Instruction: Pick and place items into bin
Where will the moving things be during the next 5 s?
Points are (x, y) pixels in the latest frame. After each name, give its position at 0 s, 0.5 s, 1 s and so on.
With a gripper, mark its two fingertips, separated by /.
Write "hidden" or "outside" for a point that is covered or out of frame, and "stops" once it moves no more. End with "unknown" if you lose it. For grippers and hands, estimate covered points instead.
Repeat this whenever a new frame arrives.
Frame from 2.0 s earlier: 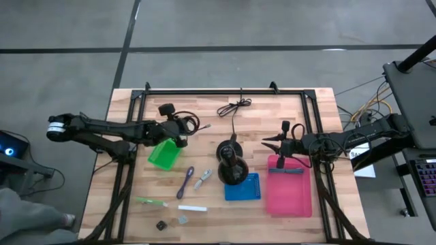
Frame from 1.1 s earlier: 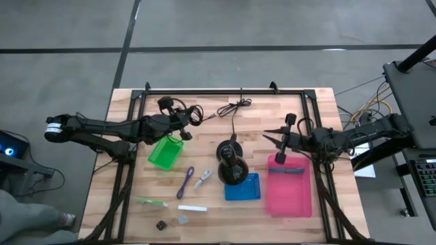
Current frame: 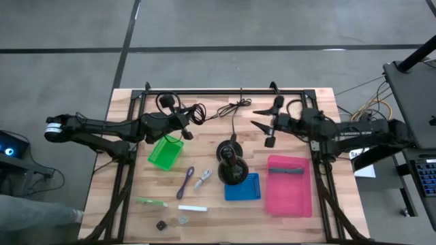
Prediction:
black coiled cable: (198, 114) (199, 112) (206, 112) (211, 108) (212, 106) (212, 107) (212, 105) (212, 103) stops
robot's left gripper: (195, 106)/(195, 106) (195, 104)/(195, 104) (203, 103)/(203, 103) (208, 99)/(209, 100) (209, 98)/(209, 98) (210, 99)/(211, 99) (209, 95)/(209, 95) stops
robot's right gripper: (249, 120)/(251, 112) (232, 119)/(232, 111) (225, 116)/(225, 108) (226, 118)/(225, 111) (226, 119)/(225, 108) (224, 117)/(223, 105) (222, 115)/(222, 103) (216, 114)/(216, 102) (211, 114)/(211, 103) (212, 113)/(212, 105) (212, 110)/(212, 110)

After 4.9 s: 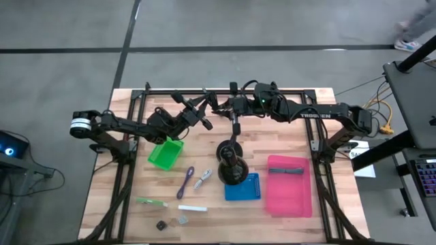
black coiled cable: (213, 101) (217, 99) (223, 93) (240, 98) (258, 101) (267, 119) (272, 133) (277, 148) (279, 161) (282, 169) (284, 173)
robot's left gripper: (209, 94)/(210, 94) (211, 95)/(212, 97) (205, 91)/(211, 98) (199, 102)/(205, 109) (189, 108)/(194, 116) stops
robot's right gripper: (212, 111)/(212, 110) (216, 108)/(216, 107) (222, 102)/(222, 101) (236, 105)/(236, 105) (255, 110)/(255, 110) (263, 127)/(264, 126) (269, 141)/(269, 140) (274, 157)/(275, 157) (277, 171)/(277, 171) (282, 178)/(283, 178) (285, 178)/(285, 178)

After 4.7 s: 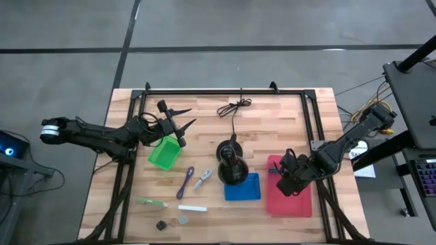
black coiled cable: (283, 171) (284, 174) (284, 177) (284, 179) stops
robot's right gripper: (283, 179)/(283, 178) (284, 178)/(285, 178) (281, 181)/(281, 181) (279, 182)/(280, 182) (278, 183)/(280, 181) (278, 183)/(280, 180) (269, 170)/(270, 167) (262, 173)/(262, 171) (271, 177)/(270, 176) (270, 144)/(270, 143) (268, 142)/(268, 141)

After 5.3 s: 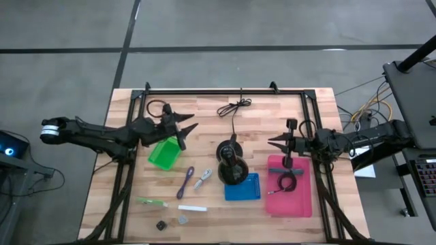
robot's left gripper: (194, 115)/(197, 122) (196, 118)/(199, 125) (195, 112)/(198, 120) (200, 126)/(202, 134) (198, 142)/(199, 150) (195, 144)/(198, 150) (190, 148)/(195, 152) (187, 160)/(193, 164) (184, 167)/(191, 170) stops

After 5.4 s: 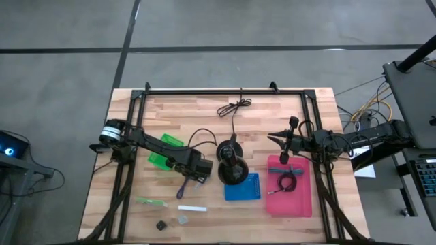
purple bundled cable: (185, 182) (185, 182) (185, 182) (184, 181) (183, 180) (181, 180) (180, 179) (177, 178) (177, 177) (179, 171) (185, 164)
robot's left gripper: (186, 171)/(192, 175) (184, 171)/(190, 174) (184, 171)/(190, 175) (187, 173)/(188, 174) (187, 173)/(188, 173) (188, 173)/(188, 173) (186, 172)/(186, 172) (186, 173)/(186, 173) (186, 172)/(186, 173) (188, 165)/(188, 166) (189, 160)/(189, 160)

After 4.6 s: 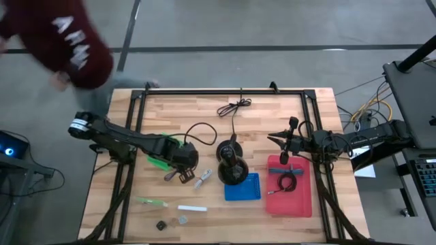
purple bundled cable: (180, 169) (187, 163) (192, 154) (198, 143) (201, 139) (203, 138) (206, 137) (211, 136) (216, 136) (222, 138) (228, 138)
robot's left gripper: (188, 164)/(188, 165) (192, 159)/(192, 159) (197, 152)/(197, 153) (203, 136)/(203, 137) (205, 135)/(205, 136) (207, 135)/(207, 135) (209, 134)/(209, 135) (213, 134)/(213, 134) (217, 137)/(217, 138) (222, 137)/(222, 138) (229, 137)/(229, 137)
robot's right gripper: (267, 136)/(267, 135) (267, 136)/(267, 135) (267, 136)/(267, 135) (267, 136)/(267, 135) (267, 136)/(267, 135) (265, 141)/(266, 136) (249, 139)/(250, 130) (231, 142)/(231, 133) (230, 144)/(230, 135) (230, 143)/(230, 134) (229, 138)/(230, 129)

